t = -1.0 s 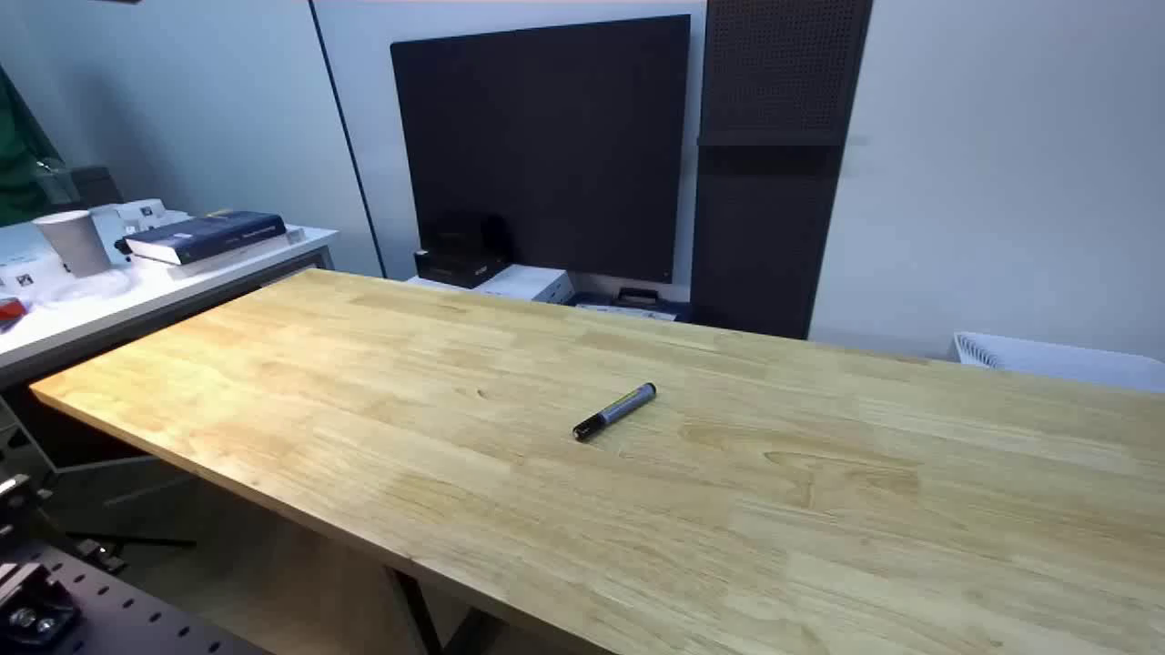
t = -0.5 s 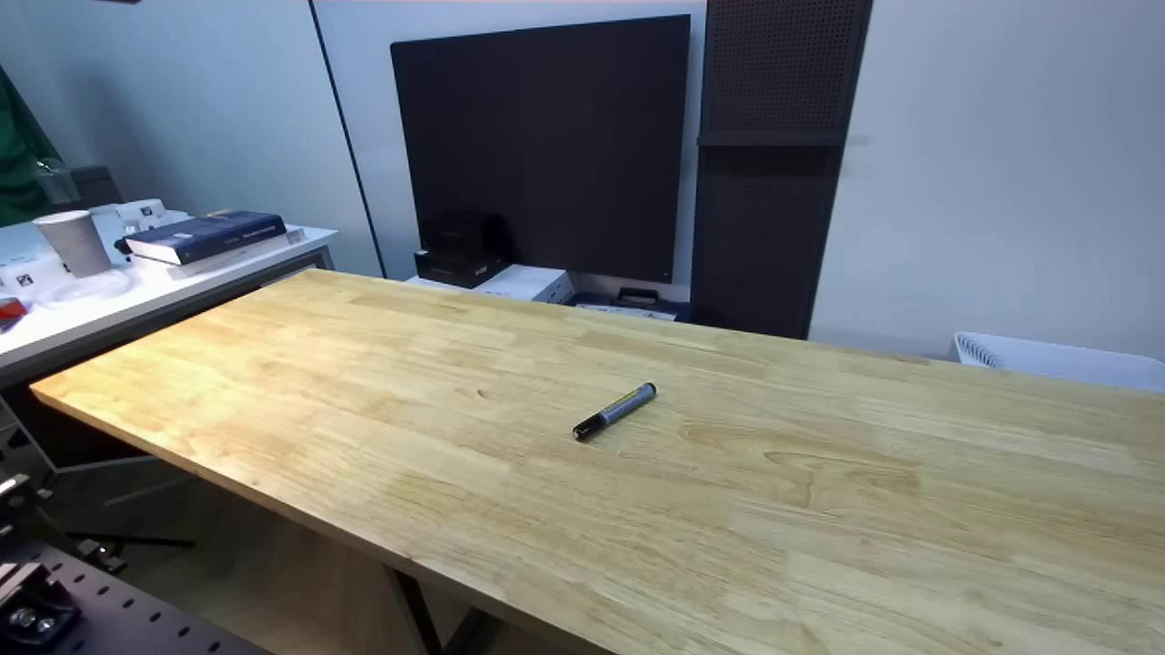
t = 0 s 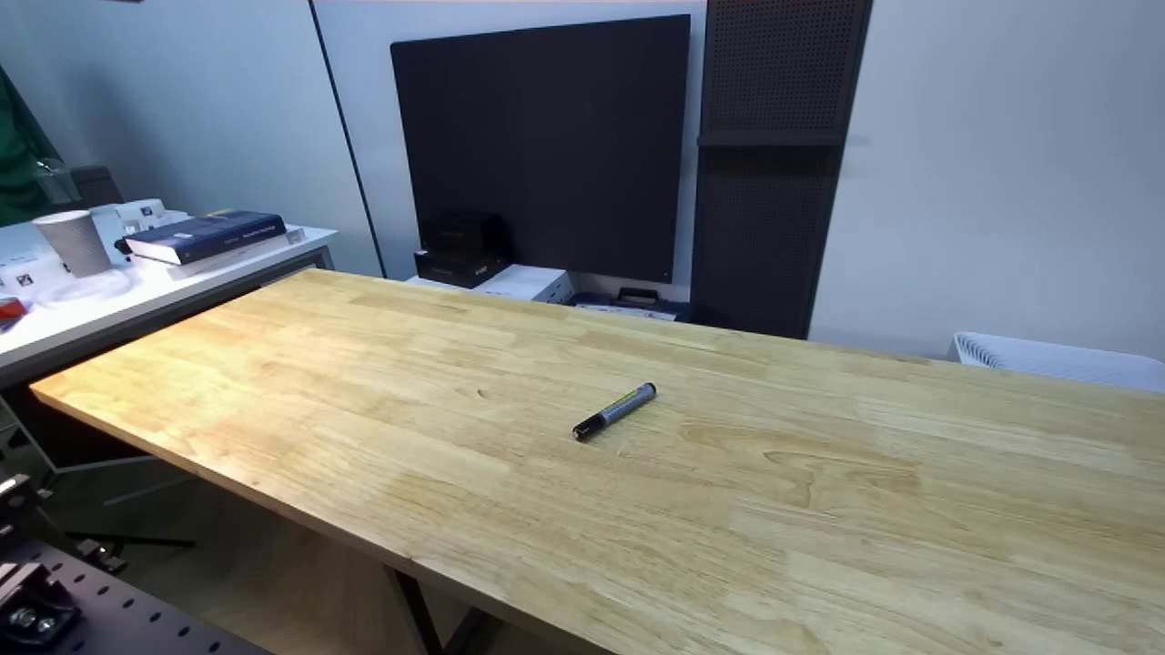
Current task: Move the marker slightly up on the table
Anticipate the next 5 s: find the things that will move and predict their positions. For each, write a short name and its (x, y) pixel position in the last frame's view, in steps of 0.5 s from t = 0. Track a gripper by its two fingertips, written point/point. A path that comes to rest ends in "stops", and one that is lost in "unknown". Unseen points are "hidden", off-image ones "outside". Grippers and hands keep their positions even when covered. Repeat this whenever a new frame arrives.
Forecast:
gripper: outside outside (696, 169)/(610, 149) (726, 245)/(642, 212) (691, 270)/(617, 239) (670, 340)/(611, 309) (692, 395)/(634, 365) (680, 391)/(624, 362) (635, 407)/(585, 376) (624, 425)/(600, 408) (621, 420)/(610, 412)

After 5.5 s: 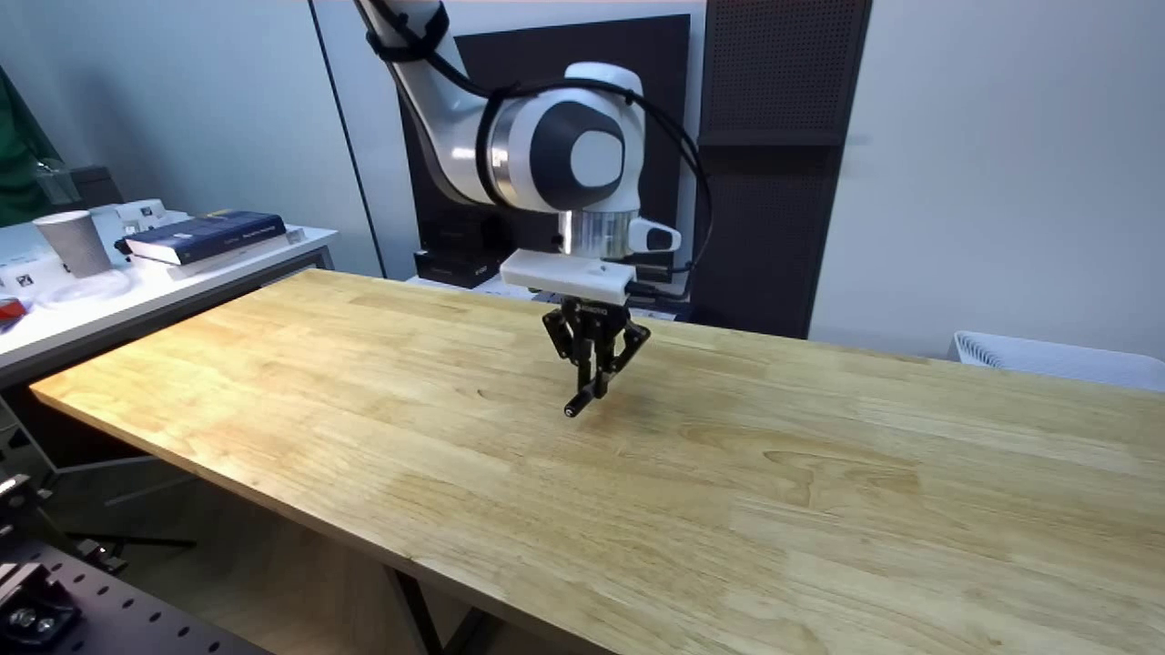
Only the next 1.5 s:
black and grey marker: (592, 389) (600, 342) (566, 342) (551, 353)
gripper: (601, 395)/(587, 391) (612, 342)/(599, 342) (574, 346)/(563, 342) (554, 356)/(542, 351)

